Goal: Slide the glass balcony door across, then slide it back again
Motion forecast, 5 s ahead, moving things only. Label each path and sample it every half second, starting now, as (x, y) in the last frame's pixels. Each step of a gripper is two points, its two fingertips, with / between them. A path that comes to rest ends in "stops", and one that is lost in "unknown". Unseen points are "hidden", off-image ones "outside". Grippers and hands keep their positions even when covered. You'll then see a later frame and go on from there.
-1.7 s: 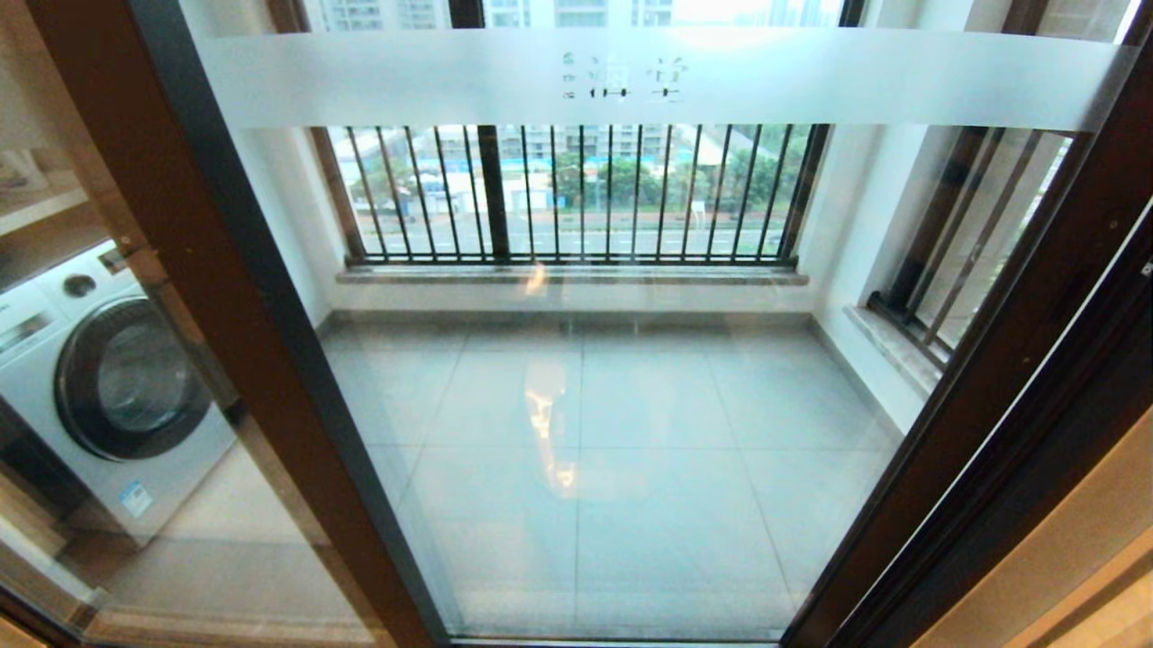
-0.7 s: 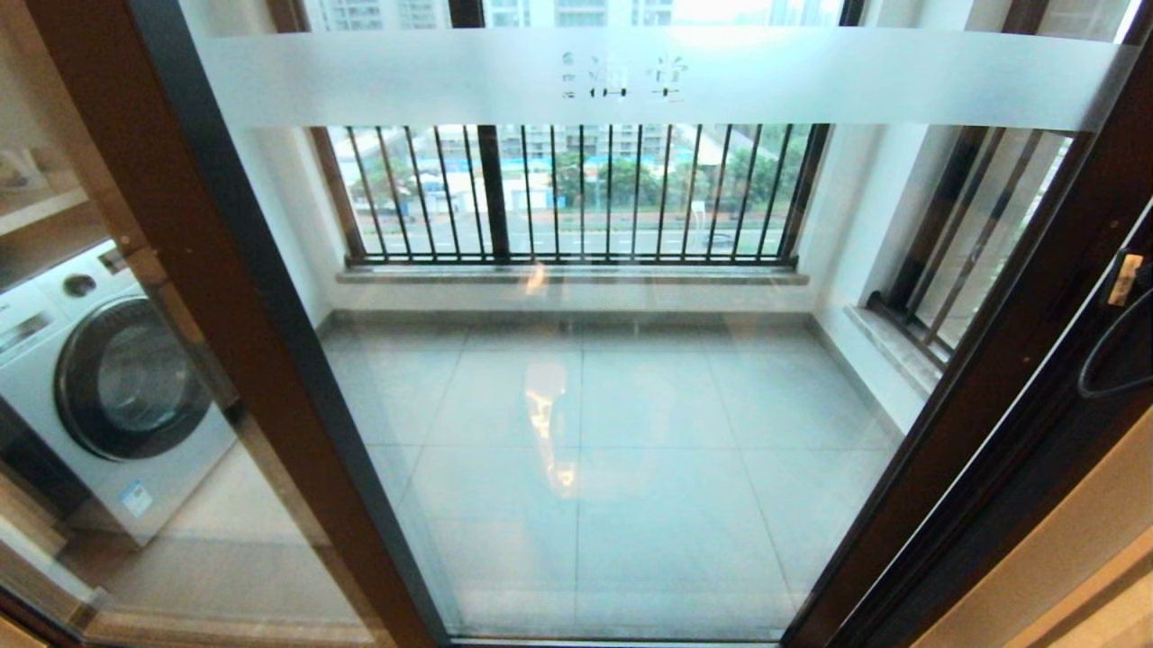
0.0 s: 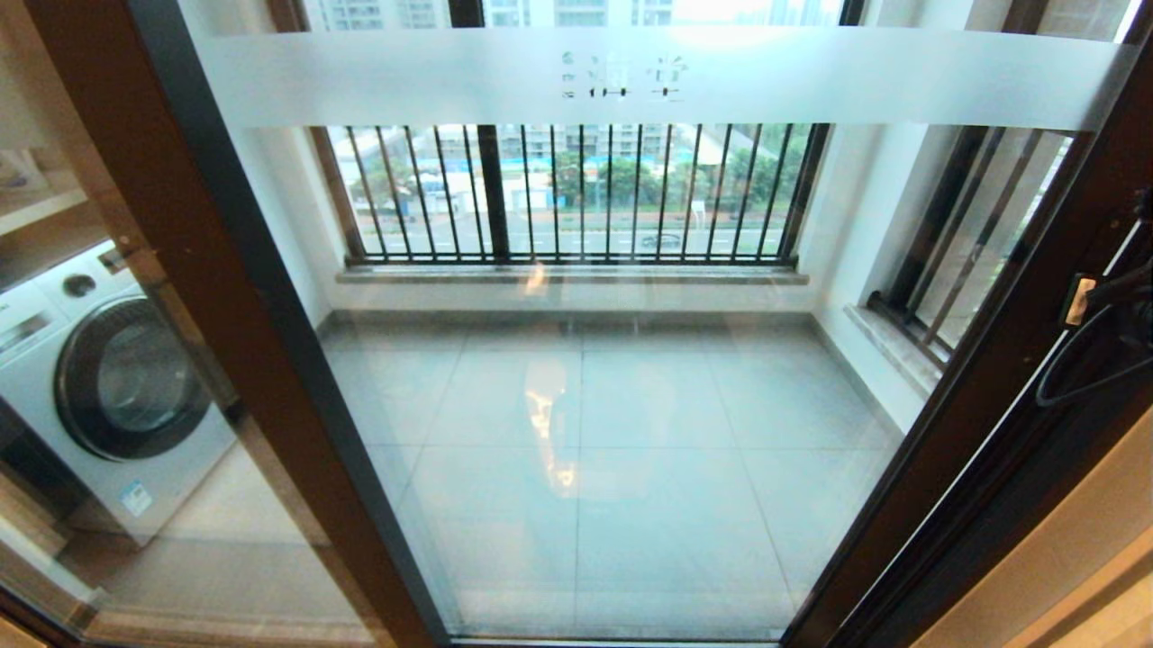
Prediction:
robot's right gripper: (1085, 290)/(1090, 290) (1072, 293)/(1077, 294) (1066, 292)/(1070, 293) (1066, 293)/(1071, 293) (1071, 294)/(1075, 295) (1060, 292)/(1064, 293) (1064, 295)/(1068, 296) (1062, 300)/(1067, 301) (1060, 294)/(1064, 294) (1047, 297)/(1051, 297) (1048, 298)/(1052, 299)

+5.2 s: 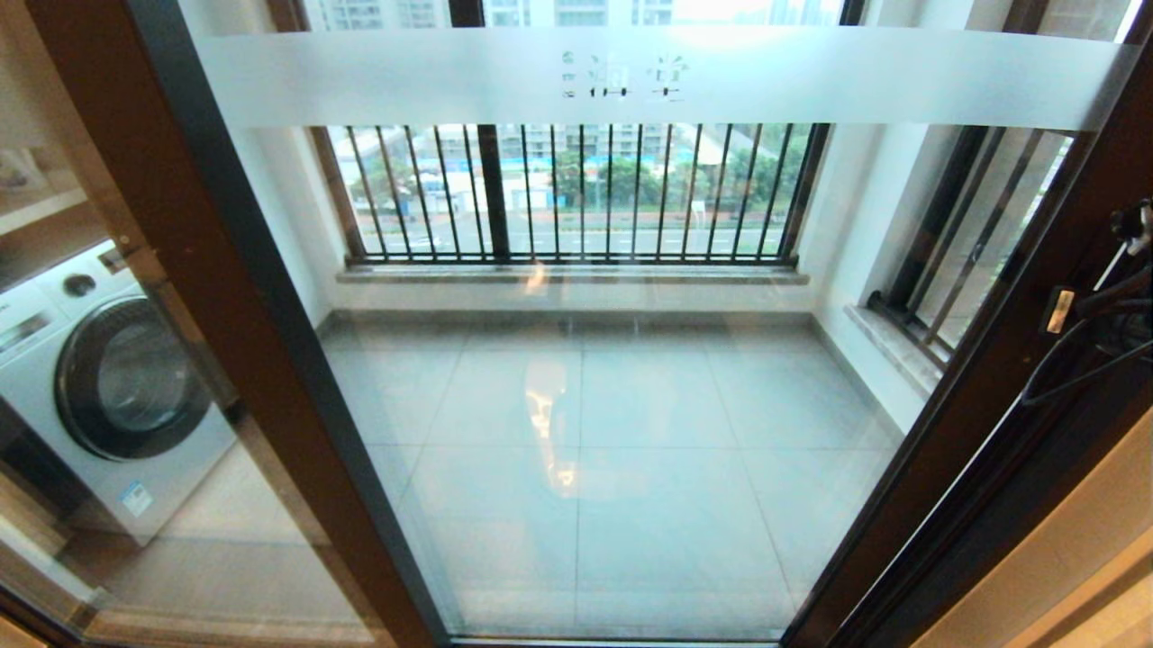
sliding glass door: (602, 279) (602, 279) (602, 279) (602, 279) (602, 279) (602, 280) (602, 281) (604, 283) (620, 284) (649, 284) (676, 283)
robot's right gripper: (1050, 299)/(1054, 299) (1049, 297)/(1054, 298) (1046, 296)/(1050, 297) (1044, 291)/(1048, 292) (1037, 294)/(1041, 295) (1032, 296)/(1036, 297) (1023, 292)/(1027, 293) (1027, 294)/(1031, 294) (1042, 293)/(1046, 294) (1058, 290)/(1062, 291) (1067, 277)/(1071, 278)

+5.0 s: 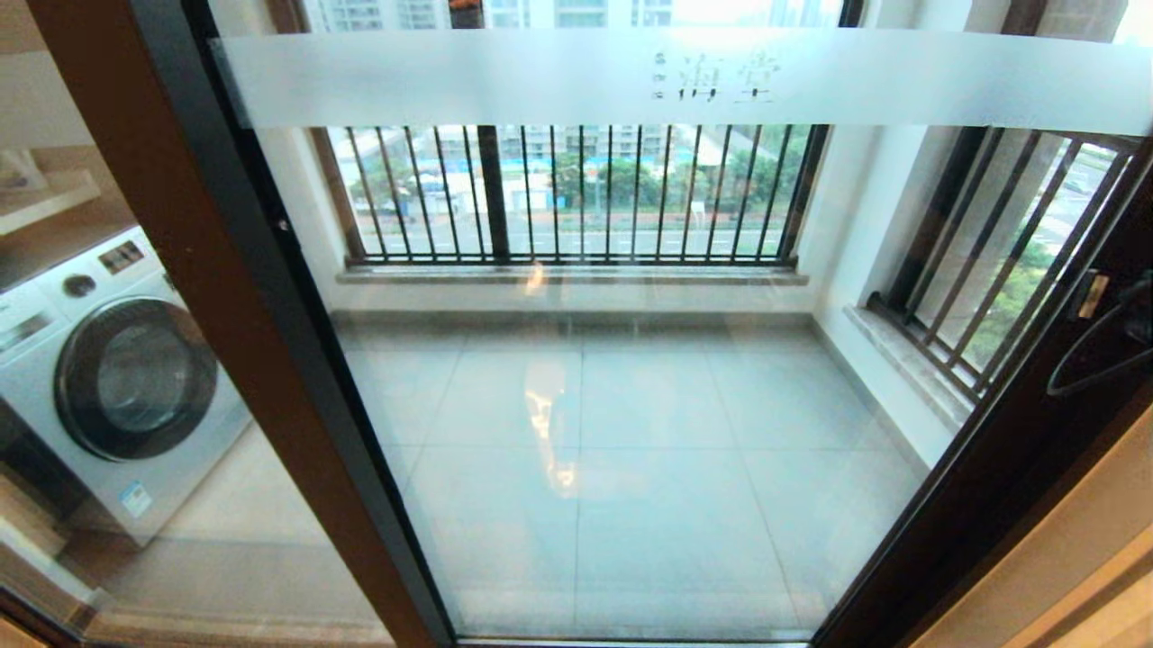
robot's right gripper: (1067, 277)/(1071, 278) (1122, 231)/(1127, 231) outside outside outside outside outside outside outside outside outside

